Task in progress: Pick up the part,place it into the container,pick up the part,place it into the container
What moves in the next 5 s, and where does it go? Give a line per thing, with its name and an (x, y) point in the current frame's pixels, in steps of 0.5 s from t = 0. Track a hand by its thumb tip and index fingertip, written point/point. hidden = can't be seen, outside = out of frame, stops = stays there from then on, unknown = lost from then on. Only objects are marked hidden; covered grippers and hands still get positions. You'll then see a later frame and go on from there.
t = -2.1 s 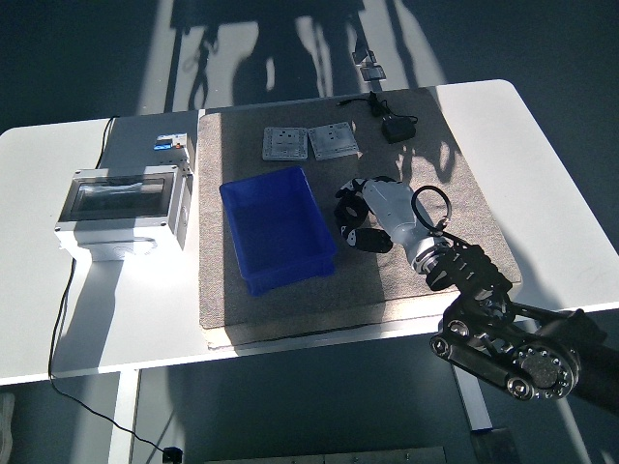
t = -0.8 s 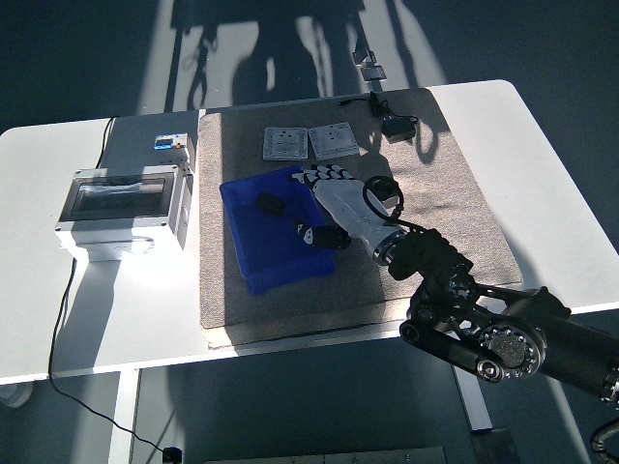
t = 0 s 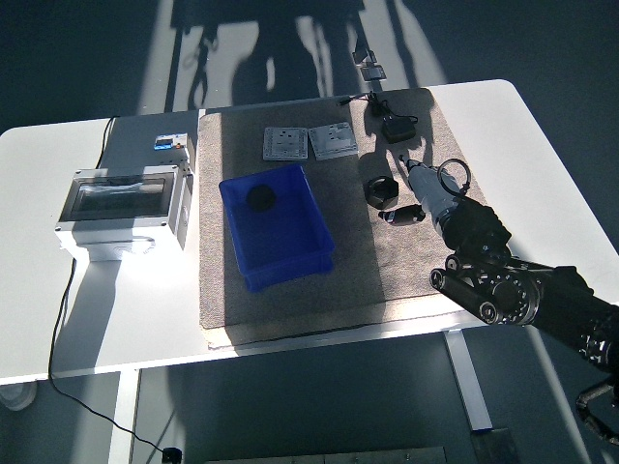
black hex nut: (382, 192) (378, 195) (370, 202) (368, 203) (368, 185) (347, 161) (279, 201) (271, 216) (282, 216) (285, 229) (297, 245)
five-fingered robot hand: (379, 215)/(400, 158) (354, 230)/(369, 184) (363, 223)/(370, 185) (362, 217)/(373, 191) (361, 198)/(371, 176) (341, 179)/(349, 157) (278, 222)/(281, 188) (271, 236)/(268, 193) (281, 236)/(274, 182) (283, 243)/(274, 180) (283, 229)/(275, 158)

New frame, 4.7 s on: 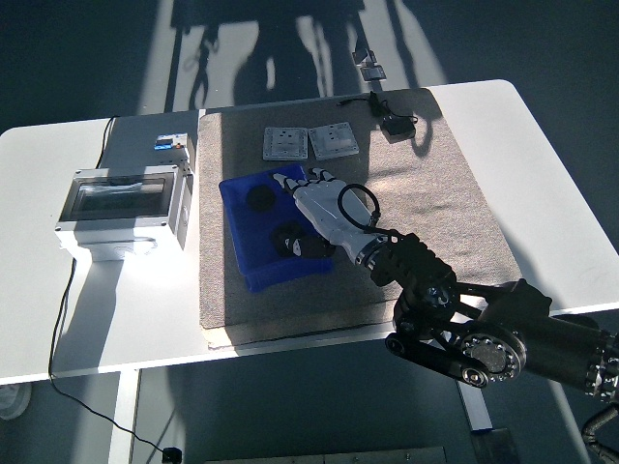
black hex nut: (287, 239) (304, 248) stops
five-fingered robot hand: (285, 242)/(274, 175) (281, 220)/(276, 146) (375, 182)/(379, 138) (469, 153)/(477, 141) (526, 159)/(525, 179) (474, 176)/(474, 194) (455, 188)/(473, 179) (445, 194)/(482, 165) (459, 182)/(493, 161) (500, 175)/(459, 197) (542, 164)/(499, 181)

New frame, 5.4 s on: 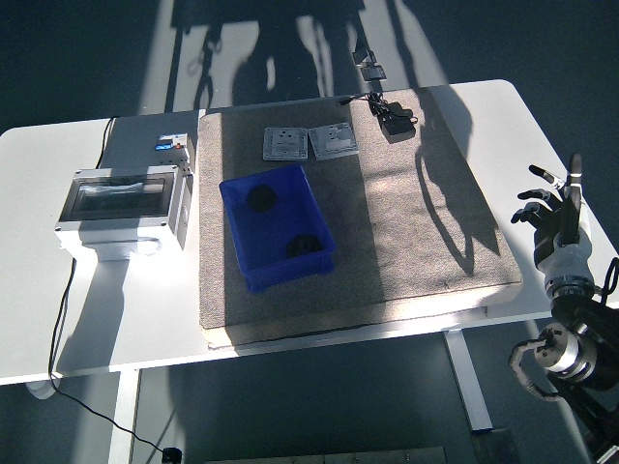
black hex nut: (260, 198) (260, 198) (260, 198) hidden (308, 226) (371, 195) (395, 240) stops
black hex nut: (304, 247) (304, 247) (304, 247) (303, 245) (323, 227) (368, 197) stops
five-fingered robot hand: (576, 155)/(530, 167) (608, 136)/(578, 146) (607, 134)/(576, 157) (607, 136)/(576, 162) (607, 141)/(575, 167) (597, 136)/(564, 163) (525, 125)/(508, 144) (395, 183)/(412, 161) (376, 191)/(391, 139) (367, 209)/(380, 164) (354, 226)/(371, 182)
human hand: outside (182, 157)/(191, 163) (263, 223)/(290, 218) (279, 259)/(309, 243) (295, 243)/(334, 233) (355, 214)/(394, 207) (373, 254)/(426, 250) outside outside outside outside

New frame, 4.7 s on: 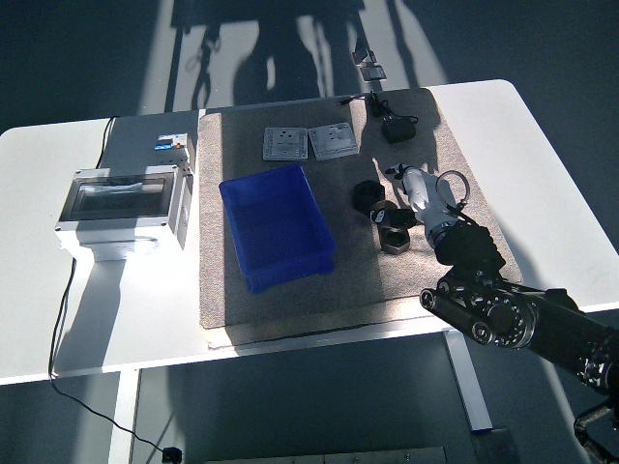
five-fingered robot hand: (370, 214)/(385, 172) (342, 235)/(362, 189) (340, 232)/(360, 188) (354, 219)/(374, 207) (413, 236)/(421, 220) (390, 238)/(394, 188) (378, 247)/(382, 204) (374, 255)/(376, 221) (383, 255)/(372, 229) (383, 242)/(370, 212) (397, 226)/(385, 208)

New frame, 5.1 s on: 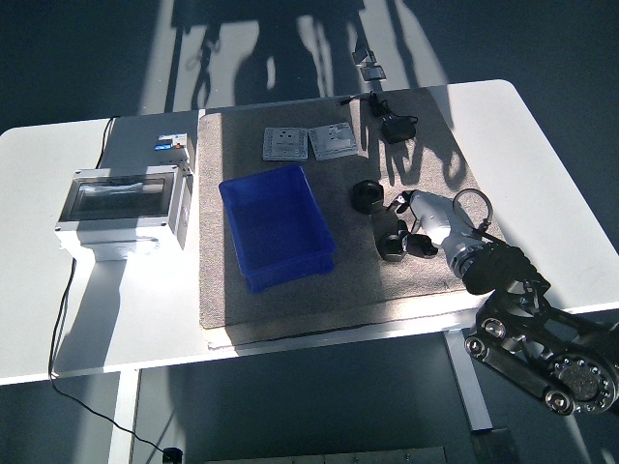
black hex nut: (392, 246) (392, 246) (392, 246) (390, 243) (376, 224) (332, 200) (310, 231) (297, 243) stops
five-fingered robot hand: (400, 222)/(389, 208) (368, 263)/(388, 194) (382, 263)/(389, 217) (386, 257)/(388, 224) (373, 241)/(374, 207) (330, 215)/(328, 179) (300, 229)/(291, 184) (310, 212)/(313, 148) (352, 197)/(372, 137) (368, 225)/(385, 173) (360, 229)/(374, 181)

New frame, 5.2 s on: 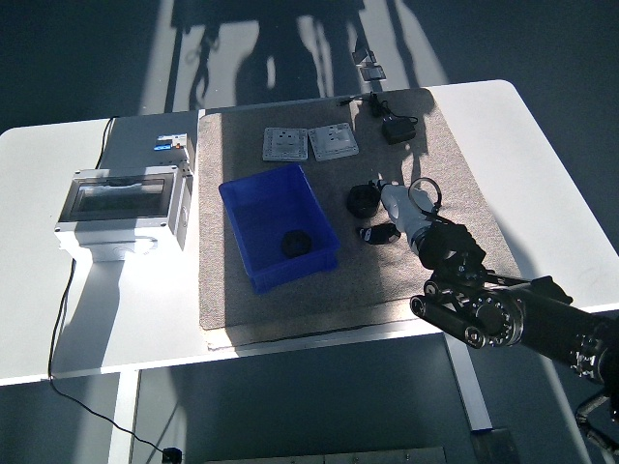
black hex nut: (363, 201) (360, 203) (356, 205) (354, 207) (355, 207) (355, 207) (355, 207) (356, 207) (350, 212) (340, 219) (341, 214)
five-fingered robot hand: (357, 231)/(369, 184) (355, 230)/(368, 185) (354, 229)/(367, 190) (357, 224)/(371, 202) (356, 221)/(372, 203) (348, 220)/(362, 186) (349, 226)/(360, 180) (352, 234)/(368, 191) (349, 237)/(362, 196) (344, 239)/(350, 203) (346, 232)/(351, 197)

